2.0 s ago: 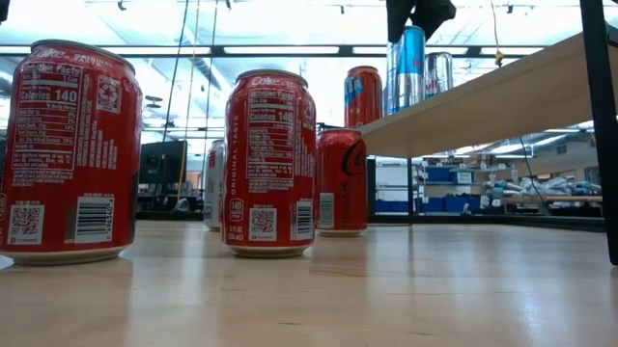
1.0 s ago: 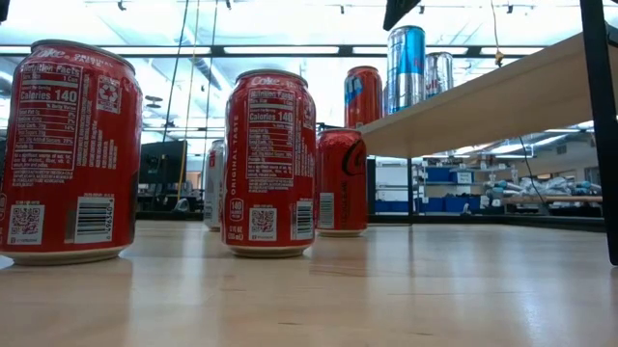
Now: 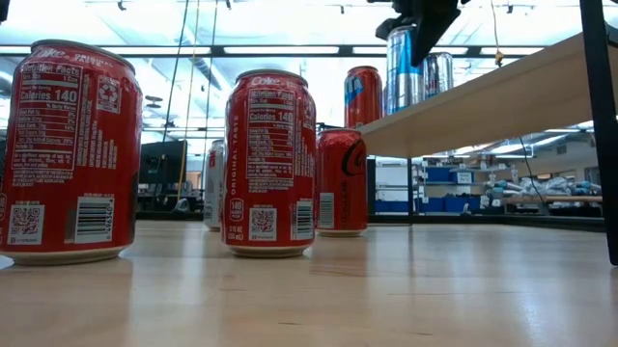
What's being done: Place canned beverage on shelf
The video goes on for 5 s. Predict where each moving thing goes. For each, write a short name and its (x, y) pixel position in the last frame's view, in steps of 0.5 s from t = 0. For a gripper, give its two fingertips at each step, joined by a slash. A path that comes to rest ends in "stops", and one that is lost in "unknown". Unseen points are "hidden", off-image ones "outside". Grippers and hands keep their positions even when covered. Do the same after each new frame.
robot's right gripper: (413, 65)/(393, 76) (400, 67)/(403, 81) (394, 51)/(395, 70) (400, 43)/(383, 59) (398, 46)/(388, 59) (385, 52)/(398, 67) (382, 50)/(391, 66) (393, 48)/(380, 61) (388, 50)/(384, 60) (380, 55)/(392, 65) (379, 57)/(393, 66)

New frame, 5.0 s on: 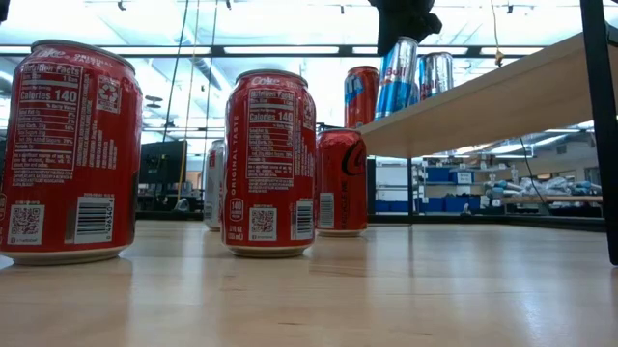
light blue Red Bull can: (397, 80) (404, 82) (401, 82) (402, 82) (402, 82) (402, 82) (402, 82) (402, 82) (405, 82) (414, 82) (418, 82)
wooden shelf with black frame: (478, 120) (478, 120) (478, 120) (478, 120) (478, 120) (478, 120) (478, 120) (478, 120) (483, 120) (494, 118) (499, 118)
silver and blue Red Bull can: (437, 90) (437, 90) (437, 90) (437, 90) (437, 90) (437, 90) (437, 90) (437, 90) (440, 90) (447, 90) (450, 91)
robot's right gripper: (379, 57)/(393, 66) (387, 60)/(399, 67) (385, 57)/(398, 67) (376, 23)/(390, 37) outside outside (326, 63)/(316, 81) (328, 125)/(315, 131) (349, 160)/(333, 164) (335, 158)/(346, 166) (325, 154)/(341, 167)

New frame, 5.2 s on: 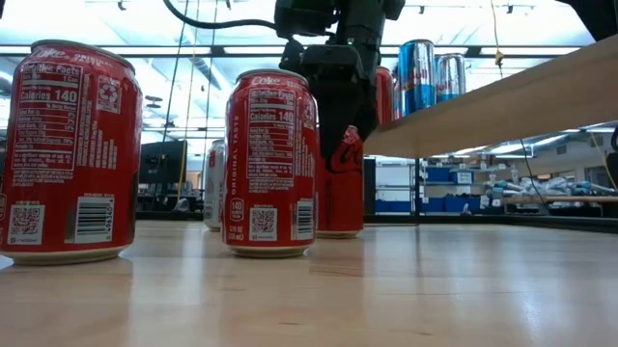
red Coke Zero can with black lettering: (336, 181) (332, 181) (328, 180) (326, 180) (330, 180) (330, 180) (318, 180) stops
robot's right gripper: (322, 153)/(338, 167) (311, 152)/(343, 168) (304, 141)/(335, 165) (300, 105)/(305, 126) (322, 121)/(300, 133) (327, 149)/(313, 158) (288, 142)/(315, 160) (295, 132)/(304, 151) (314, 137)/(288, 142) (325, 149)/(298, 153) (304, 139)/(314, 160)

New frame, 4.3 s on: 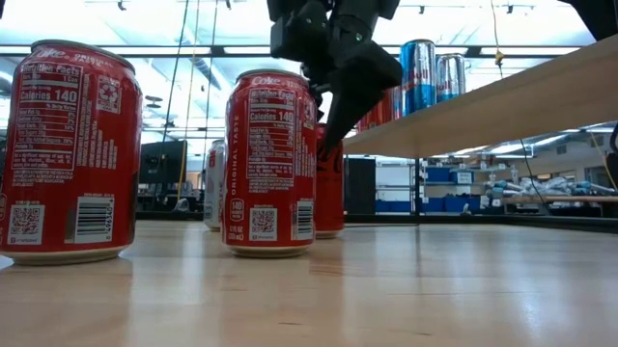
red Coke Zero can with black lettering: (315, 180) (317, 180) (319, 179) (319, 179) (324, 179) (322, 180) (322, 180) (321, 152) (320, 104) (369, 44) (380, 4)
robot's right gripper: (324, 145)/(291, 149) (310, 145)/(307, 157) (305, 132)/(309, 156) (312, 120)/(276, 129) (316, 145)/(296, 151) (302, 140)/(295, 152) (323, 150)/(306, 159) (321, 151)/(311, 160) (315, 71)/(315, 96) outside/(357, 40) outside

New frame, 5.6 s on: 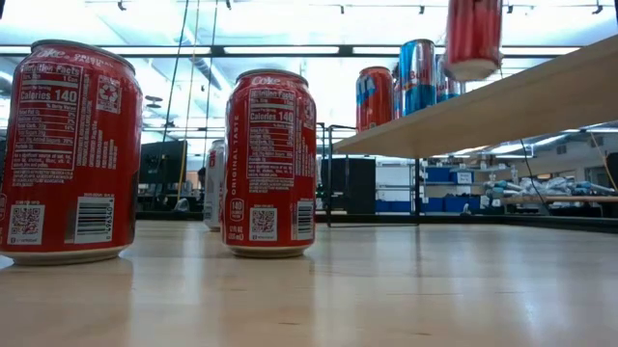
red Coke Zero can with black lettering: (474, 25) (491, 69) (496, 73) (497, 74) (496, 74) stops
robot's right gripper: (474, 4)/(464, 29) (490, 54)/(480, 68) (491, 59)/(482, 75) (493, 59)/(485, 82) (481, 28)/(475, 54) outside/(501, 20) outside/(523, 25) (537, 32)/(522, 46) (532, 53)/(517, 63) (527, 59)/(511, 68) (536, 51)/(520, 65)

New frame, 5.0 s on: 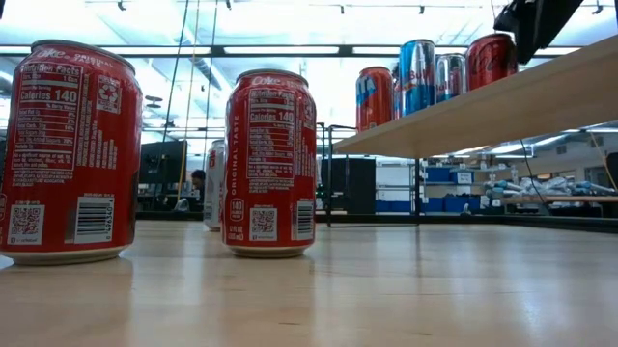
silver Diet Coke can: (226, 185) (226, 185) (226, 185) (226, 185) (226, 185) (229, 185) (231, 184) (232, 184) (234, 184) (238, 184) (239, 184)
robot's left gripper: outside outside outside (225, 78)/(239, 61) (232, 143)/(264, 124) (234, 148)/(268, 129) (212, 126)/(250, 114) (216, 133)/(257, 121) (223, 156)/(265, 145) (223, 171)/(258, 166) (235, 168)/(248, 163)
robot's right gripper: (536, 51)/(520, 65) outside/(475, 31) outside/(392, 6) outside outside outside outside outside outside outside outside

